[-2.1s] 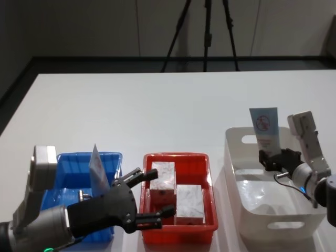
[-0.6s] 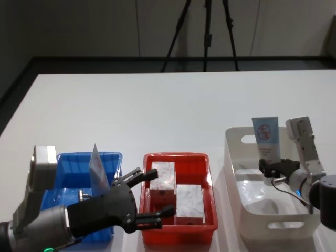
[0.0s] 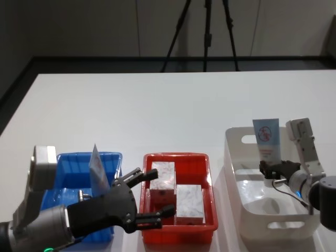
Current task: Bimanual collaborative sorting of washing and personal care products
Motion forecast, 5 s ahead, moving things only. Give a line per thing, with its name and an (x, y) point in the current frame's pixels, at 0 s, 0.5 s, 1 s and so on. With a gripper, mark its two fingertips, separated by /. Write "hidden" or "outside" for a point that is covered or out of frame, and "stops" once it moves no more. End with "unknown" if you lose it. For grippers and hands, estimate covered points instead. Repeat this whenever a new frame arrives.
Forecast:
blue and white cosmetic tube: (269, 151) (271, 164) (272, 177) (274, 185) stops
left gripper: (156, 174)/(173, 209) (156, 174)/(173, 209) (156, 174)/(173, 209) (156, 174)/(173, 209) (156, 174)/(173, 209) (152, 172)/(170, 207) (139, 168)/(161, 198) (119, 162)/(144, 187) (97, 158)/(125, 178) (73, 156)/(104, 173) (62, 155)/(95, 171)
right gripper: (262, 164)/(281, 162) (259, 163)/(282, 160) (256, 162)/(284, 158) (256, 159)/(287, 153) (259, 153)/(290, 145) (263, 149)/(294, 139) (266, 147)/(298, 135) (267, 151)/(299, 136) (265, 160)/(296, 141) stops

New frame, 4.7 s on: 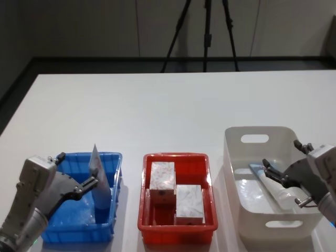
right gripper: (264, 161)/(296, 142) (264, 161)/(295, 143) (263, 162)/(295, 143) (260, 165)/(291, 144) (256, 169)/(284, 147) (252, 174)/(278, 150) (244, 183)/(269, 156) (235, 189)/(259, 162) (226, 193)/(250, 167) (221, 196)/(246, 173) (215, 200)/(240, 179)

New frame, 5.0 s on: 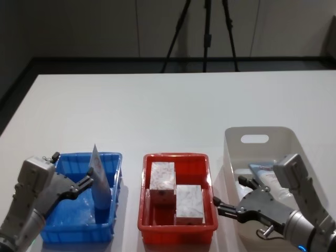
right gripper: (215, 200)/(240, 179) (208, 203)/(235, 185) (202, 205)/(229, 189) (196, 207)/(222, 192) (191, 208)/(218, 194) (189, 208)/(217, 195) (188, 209)/(215, 197) (184, 209)/(212, 198) (180, 209)/(209, 198) (179, 209)/(207, 199) (177, 210)/(205, 200)

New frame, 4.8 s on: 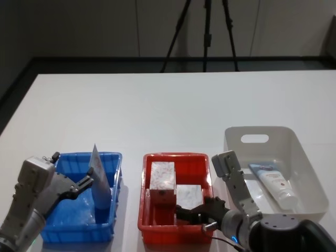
grey marbled small box: (190, 204) (189, 204) (188, 204) (187, 203) (186, 203) (186, 202) (186, 202) (187, 198) (188, 195) (186, 185) (190, 172)
right gripper: (177, 209)/(206, 200) (176, 210)/(203, 200) (174, 210)/(201, 199) (173, 210)/(200, 198) (172, 209)/(200, 197) (173, 208)/(198, 198) (174, 208)/(198, 197) (175, 205)/(200, 195) (176, 202)/(201, 193) (174, 191)/(200, 181) (179, 177)/(205, 165)

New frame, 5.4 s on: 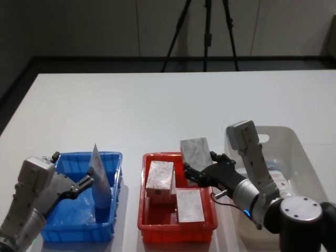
grey marbled small box: (197, 161) (212, 151) (234, 146) (249, 151) (261, 157) (257, 163) (254, 169) (252, 175) (253, 180) (254, 184) (254, 186)
right gripper: (186, 166)/(212, 154) (200, 156)/(227, 146) (222, 150)/(250, 143) (236, 154)/(265, 148) (247, 158)/(277, 154) (243, 164)/(273, 161) (240, 169)/(269, 166) (238, 173)/(267, 172) (238, 179)/(267, 178) (239, 183)/(268, 182) (239, 185)/(268, 184)

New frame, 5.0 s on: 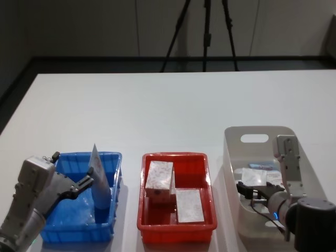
grey marbled small box: (254, 186) (259, 203) stops
right gripper: (239, 185)/(268, 184) (238, 184)/(270, 184) (238, 184)/(270, 184) (239, 177)/(272, 176) (243, 163)/(277, 160) (242, 159)/(276, 153) (242, 157)/(276, 148) (244, 156)/(278, 144) (248, 156)/(281, 142) (257, 158)/(288, 141) (263, 159)/(295, 141)

